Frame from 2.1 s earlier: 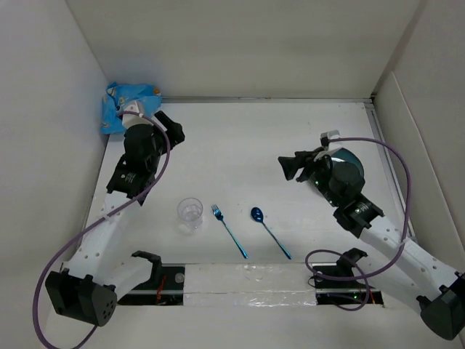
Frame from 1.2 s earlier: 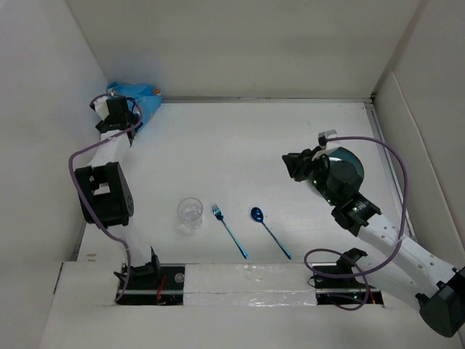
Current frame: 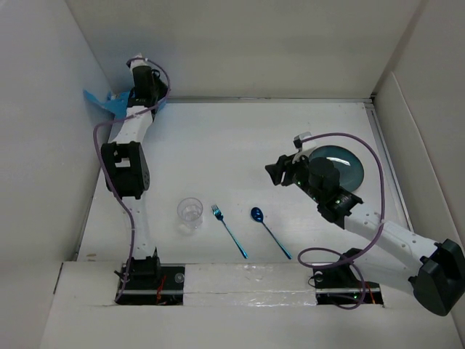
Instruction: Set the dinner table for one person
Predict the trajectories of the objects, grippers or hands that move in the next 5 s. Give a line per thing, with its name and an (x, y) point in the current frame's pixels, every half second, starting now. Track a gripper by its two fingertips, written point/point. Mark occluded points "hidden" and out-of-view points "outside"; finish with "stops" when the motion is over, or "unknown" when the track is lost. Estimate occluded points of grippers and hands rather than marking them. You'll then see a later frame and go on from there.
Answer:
blue patterned cloth placemat: (127, 104) (182, 128) (228, 151) (228, 151) (226, 151) (230, 149) (257, 139) (277, 133) (279, 133) (280, 134) (283, 133)
robot's left gripper: (165, 86)/(166, 85) (183, 75)/(184, 74) (258, 149)/(273, 145) (204, 109)/(223, 101) (202, 152)/(218, 148) (216, 138)/(217, 138) (211, 100)/(229, 95) (254, 153)/(274, 161) (255, 133)/(278, 143) (272, 126)/(273, 127) (253, 119)/(270, 126)
robot's right gripper: (265, 165)/(276, 161) (265, 162)/(280, 158) (271, 160)/(275, 160) (265, 160)/(281, 159) (253, 159)/(261, 158) (261, 136)/(261, 136) (273, 72)/(273, 72) (285, 88)/(285, 88) (289, 92)/(289, 92) (289, 91)/(289, 91) (303, 85)/(303, 85)

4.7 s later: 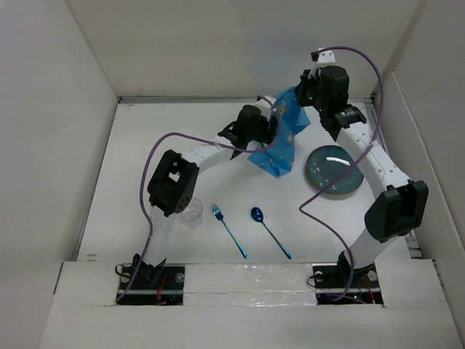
blue patterned cloth placemat: (281, 134) (285, 132) (288, 132) (291, 130) (290, 126) (289, 127) (288, 128) (291, 127) (292, 123) (261, 90) (234, 129)
robot's left gripper: (261, 127)/(274, 133) (261, 112)/(279, 121) (279, 120)/(290, 129) (272, 119)/(273, 120) (259, 108)/(268, 115) (268, 135)/(279, 142) (274, 120)/(290, 129) (277, 134)/(289, 141) (280, 139)/(281, 139) (203, 48)/(205, 48) (181, 142)/(187, 140)
robot's right gripper: (295, 89)/(295, 89) (303, 84)/(303, 84) (305, 84)/(305, 84) (307, 82)/(307, 82) (303, 72)/(303, 72) (301, 76)/(301, 76) (300, 80)/(300, 80) (308, 79)/(308, 79) (311, 77)/(311, 77) (299, 59)/(299, 59) (264, 159)/(264, 159)

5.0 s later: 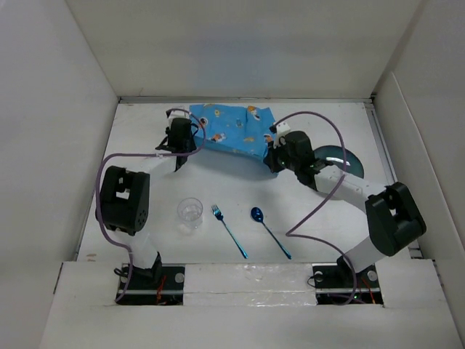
blue patterned cloth placemat: (232, 132) (231, 144) (230, 146) (229, 146) (229, 146) (229, 149) (229, 155) stops
robot's left gripper: (181, 142)/(187, 141) (154, 145)/(177, 134) (159, 151)/(176, 141) (150, 172)/(165, 161) (162, 165)/(165, 162) (158, 170)/(159, 169) (151, 173)/(153, 171) (151, 139)/(164, 125) (178, 142)/(197, 136) (176, 132)/(195, 127) (185, 132)/(193, 130)
robot's right gripper: (264, 160)/(264, 160) (265, 171)/(277, 167) (286, 177)/(288, 177) (286, 183)/(297, 185) (281, 177)/(291, 181) (284, 176)/(284, 176) (295, 180)/(295, 180) (293, 173)/(303, 178) (282, 138)/(292, 141) (278, 135)/(290, 138) (278, 136)/(282, 138)

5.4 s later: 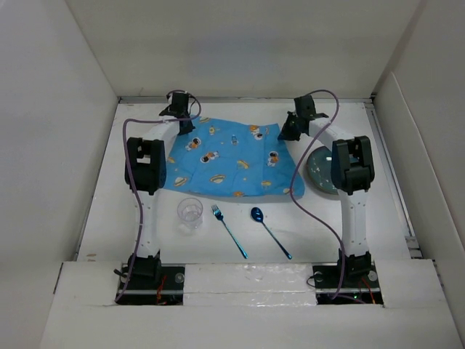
blue patterned cloth placemat: (230, 158) (227, 157) (227, 157) (227, 157) (232, 153) (237, 148) stops
robot's left gripper: (185, 132)/(186, 132) (162, 132)/(163, 131) (167, 132)/(180, 124) (179, 133)/(181, 132) (175, 132)/(176, 131) (171, 128)/(172, 127) (163, 114)/(175, 105) (187, 116)/(189, 116) (180, 174)/(194, 177) (182, 180)/(196, 185) (181, 179)/(195, 184)
robot's right gripper: (279, 138)/(279, 138) (293, 128)/(294, 129) (274, 136)/(283, 140) (275, 140)/(275, 140) (291, 127)/(291, 127) (295, 116)/(295, 116) (299, 114)/(301, 116) (351, 139)/(351, 139) (358, 182)/(366, 199) (351, 179)/(353, 189) (349, 183)/(349, 183)

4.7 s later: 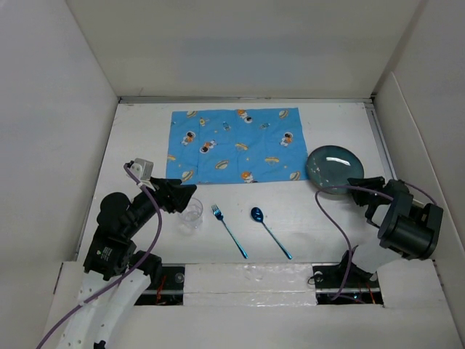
dark teal plate: (335, 169) (331, 166) (288, 136) (244, 131) (236, 135) (236, 140) stops
clear plastic cup: (190, 212) (190, 212) (190, 212) (190, 212) (190, 212) (190, 212) (190, 212) (190, 212) (192, 211) (215, 162) (278, 109)
robot's left gripper: (182, 180)/(196, 184) (180, 179)/(194, 184) (183, 180)/(194, 183) (187, 181)/(189, 181) (185, 180)/(189, 181) (185, 180)/(189, 181) (179, 179)/(189, 181) (171, 177)/(173, 177) (162, 176)/(169, 175) stops
robot's right gripper: (350, 179)/(351, 186) (350, 186)/(350, 186) (334, 137)/(334, 138) (261, 136)/(261, 136) (252, 137)/(252, 137) (251, 142)/(255, 146) (261, 143)/(269, 149) (218, 174)/(223, 172) (197, 200)/(206, 195) (219, 162)/(219, 162) (299, 94)/(299, 94)

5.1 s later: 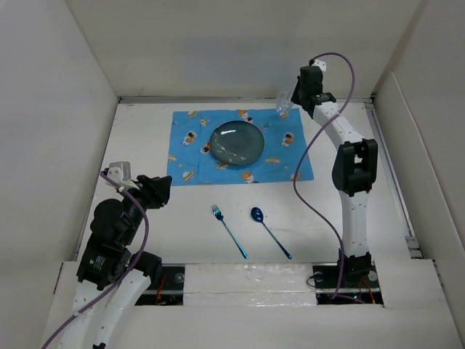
clear plastic cup: (286, 103) (288, 114) stops
blue metal spoon: (270, 231) (270, 231) (270, 231) (270, 231) (270, 231) (268, 231) (270, 202) (274, 163) (279, 140) (278, 144) (278, 144)
robot's right gripper: (297, 97)/(297, 97) (299, 111)/(299, 111) (299, 108)/(306, 110) (300, 106)/(300, 106) (260, 224)/(267, 222) (267, 241)/(278, 238) (269, 232)/(269, 232) (281, 156)/(281, 156) (280, 145)/(280, 145) (276, 147)/(282, 148) (246, 176)/(246, 176)

